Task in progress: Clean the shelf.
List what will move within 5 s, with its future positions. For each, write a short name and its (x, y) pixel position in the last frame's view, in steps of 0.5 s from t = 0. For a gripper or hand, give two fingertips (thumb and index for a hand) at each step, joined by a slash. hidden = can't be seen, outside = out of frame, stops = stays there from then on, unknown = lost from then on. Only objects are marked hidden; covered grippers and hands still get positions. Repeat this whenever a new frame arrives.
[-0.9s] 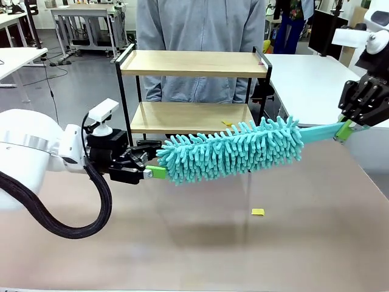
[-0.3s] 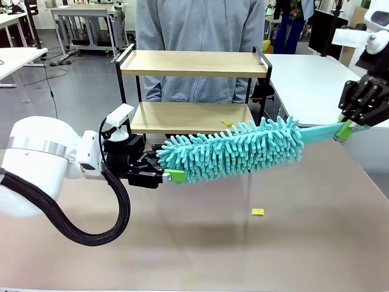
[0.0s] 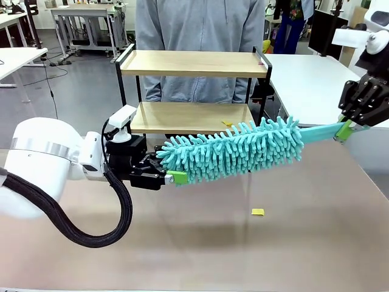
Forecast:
turquoise microfiber duster: (253, 147) (253, 148) (253, 148) (253, 147) (258, 149) (260, 150) (260, 150) (236, 109) (159, 34) (68, 15) (48, 36)
robot's left gripper: (191, 176)/(199, 160) (197, 168)/(201, 158) (200, 163)/(201, 159) (199, 161)/(201, 157) (199, 162)/(201, 158) (200, 162)/(201, 158) (200, 162)/(201, 158) (181, 121)/(182, 118) (123, 43)/(122, 41) (29, 12)/(25, 11) outside
robot's right gripper: (335, 134)/(339, 137) (335, 134)/(339, 137) (336, 135)/(339, 138) (335, 132)/(343, 139) (337, 118)/(358, 133) (382, 45)/outside outside outside stops

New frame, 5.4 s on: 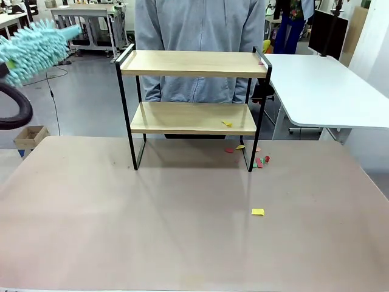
turquoise microfiber duster: (32, 52) (40, 74) (43, 83) (42, 82) (42, 82) (44, 82) (46, 82) (50, 83) (53, 84) hidden hidden
human hand: outside outside outside outside (56, 62)/(72, 86) (66, 62)/(81, 77) (69, 61)/(84, 77) (71, 61)/(86, 76) (74, 61)/(88, 76) outside outside
robot's left gripper: (11, 64)/(6, 64) (37, 92)/(32, 92) (33, 92)/(28, 92) (34, 92)/(29, 92) (34, 92)/(29, 92) (36, 93)/(25, 92) (39, 94)/(15, 94) (12, 56)/outside outside outside outside

